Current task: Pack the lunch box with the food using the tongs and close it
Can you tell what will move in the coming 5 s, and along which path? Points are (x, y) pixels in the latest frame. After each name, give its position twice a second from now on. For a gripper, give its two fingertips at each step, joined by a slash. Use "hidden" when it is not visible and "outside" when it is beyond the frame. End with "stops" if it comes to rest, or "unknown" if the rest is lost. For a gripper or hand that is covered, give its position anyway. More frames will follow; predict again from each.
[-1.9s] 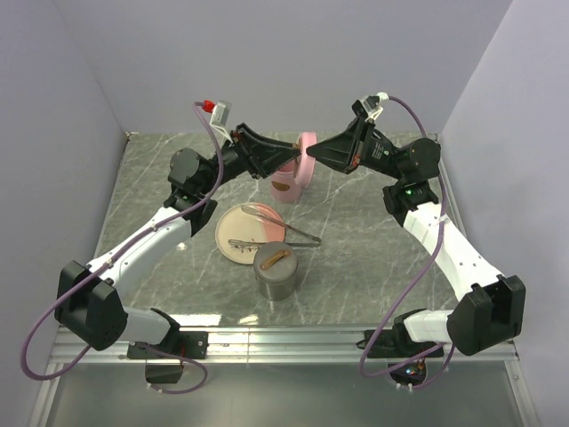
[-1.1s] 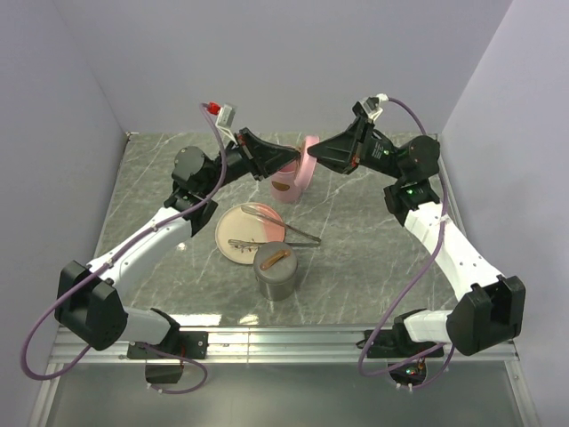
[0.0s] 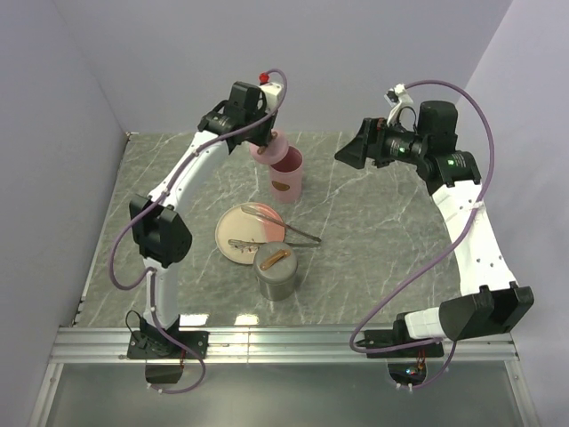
pink lid with brown strap: (269, 148) (282, 154) (284, 157) stops
robot's left gripper: (271, 138)/(271, 138) (284, 144)/(284, 144) (287, 149)/(287, 149) (291, 151)/(291, 151) (292, 153)/(292, 153) (292, 153)/(293, 154) (289, 152)/(294, 156) (285, 154)/(291, 160) (288, 154)/(288, 154) stops
robot's right gripper: (336, 155)/(357, 151) (346, 155)/(370, 144) (348, 161)/(372, 150) (348, 161)/(372, 150) (348, 162)/(372, 151) (348, 162)/(372, 151) (346, 165)/(370, 154) (346, 165)/(370, 155) stops

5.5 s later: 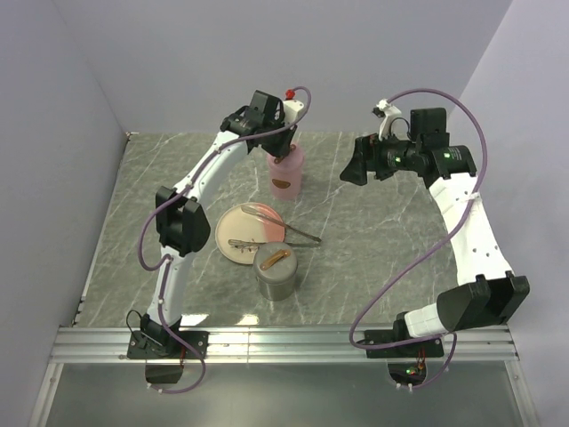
pink lid with brown strap: (284, 157) (285, 157) (285, 157) (285, 157) (284, 158) (284, 159) (284, 159) (285, 159) (286, 157) (288, 153) (292, 148)
robot's left gripper: (286, 152)/(289, 155) (282, 148)/(291, 153) (269, 138)/(276, 141) (254, 155)/(261, 154) (233, 129)/(242, 129) (225, 134)/(236, 132) (220, 132)/(231, 129) (217, 133)/(228, 131) stops
robot's right gripper: (341, 176)/(363, 167) (334, 166)/(352, 161) (311, 162)/(329, 157) (294, 166)/(304, 162) (290, 149)/(302, 150) (278, 146)/(291, 148) (278, 152)/(292, 154) (284, 153)/(291, 154) (288, 153)/(288, 153) (291, 147)/(291, 147) (292, 145)/(292, 145)

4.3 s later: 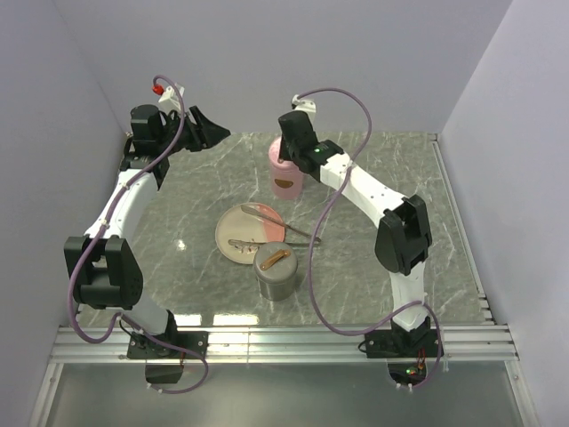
pink lid with brown strap: (286, 155) (291, 150) (292, 148) (292, 146) (292, 150) (292, 152) (293, 152) (293, 152) (293, 152) (297, 152) (318, 155)
pink cylindrical lunch box: (287, 173) (291, 171) (292, 170) (292, 170) (292, 170) (292, 170) (292, 170) (292, 169) (293, 169) (297, 170) (317, 172)
robot's left gripper: (218, 134)/(229, 132) (218, 136)/(229, 134) (218, 136)/(230, 135) (219, 138)/(231, 136) (219, 138)/(231, 136) (220, 139)/(231, 136) (231, 144)/(242, 141) (241, 153)/(250, 148) (254, 149)/(261, 144) (272, 160)/(277, 156) (295, 171)/(300, 168)
robot's right gripper: (288, 148)/(288, 148) (294, 144)/(294, 144) (291, 145)/(291, 145) (296, 141)/(296, 141) (294, 146)/(294, 146) (297, 149)/(297, 149) (297, 148)/(297, 148) (296, 148)/(296, 148) (291, 148)/(296, 150) (287, 144)/(302, 148) (348, 119)/(362, 125)

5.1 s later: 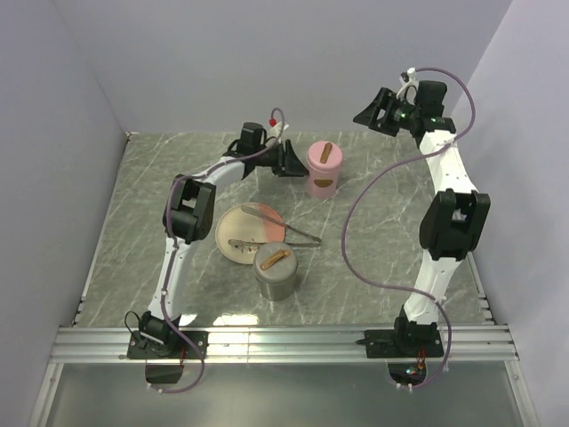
pink lid with brown strap: (325, 157) (330, 157) (330, 157) (326, 164) (332, 178) (336, 182) (335, 187) (335, 190) (337, 201) (338, 209) (345, 213)
pink cylindrical lunch box: (324, 173) (328, 174) (328, 174) (325, 181) (331, 194) (334, 199) (333, 203) (333, 207) (335, 217) (336, 225) (342, 228)
robot's left gripper: (304, 175)/(309, 173) (296, 181)/(300, 179) (296, 166)/(301, 162) (303, 175)/(307, 172) (308, 197)/(312, 195) (312, 201)/(315, 200) (288, 168)/(292, 167) (285, 168)/(289, 166) (285, 174)/(289, 172) (308, 205)/(311, 205) (319, 223)/(321, 224)
robot's right gripper: (353, 120)/(368, 127) (346, 136)/(352, 146) (329, 141)/(333, 150) (316, 158)/(318, 165) (316, 177)/(317, 183) (313, 179)/(314, 185) (308, 185)/(308, 190) (307, 193)/(307, 198) (311, 199)/(311, 202) (320, 211)/(321, 215) (343, 203)/(345, 207)

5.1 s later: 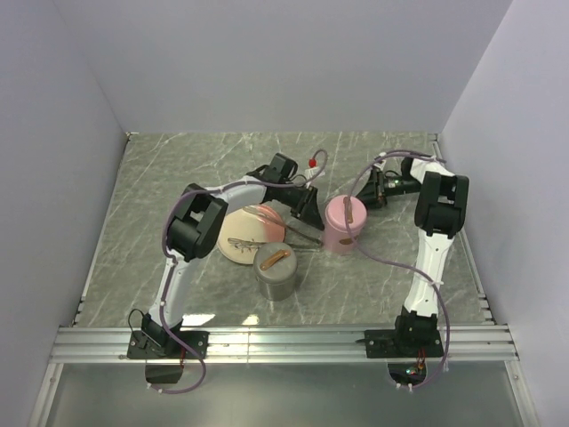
pink lid with brown strap: (347, 213) (358, 216) (360, 231) (360, 244) (360, 246) (359, 246) (356, 247) (345, 250) (331, 256) (320, 261) (320, 261)
pink cylindrical lunch box: (344, 229) (356, 231) (357, 245) (357, 257) (357, 259) (357, 259) (353, 259) (343, 263) (330, 269) (319, 273) (319, 273)
robot's left gripper: (323, 228)/(324, 229) (333, 228)/(334, 229) (295, 186)/(299, 186) (298, 181)/(302, 182) (289, 169)/(295, 172) (281, 164)/(287, 171) (281, 164)/(287, 171) (280, 167)/(285, 174) (275, 171)/(281, 178) (260, 169)/(269, 175) (207, 158)/(227, 159)
robot's right gripper: (351, 203)/(353, 207) (346, 209)/(348, 212) (341, 223)/(342, 227) (337, 233)/(339, 236) (371, 184)/(379, 178) (397, 247)/(400, 223) (376, 262)/(372, 236) (357, 269)/(350, 243) (341, 275)/(331, 250) (345, 277)/(338, 250) (369, 233)/(381, 208)

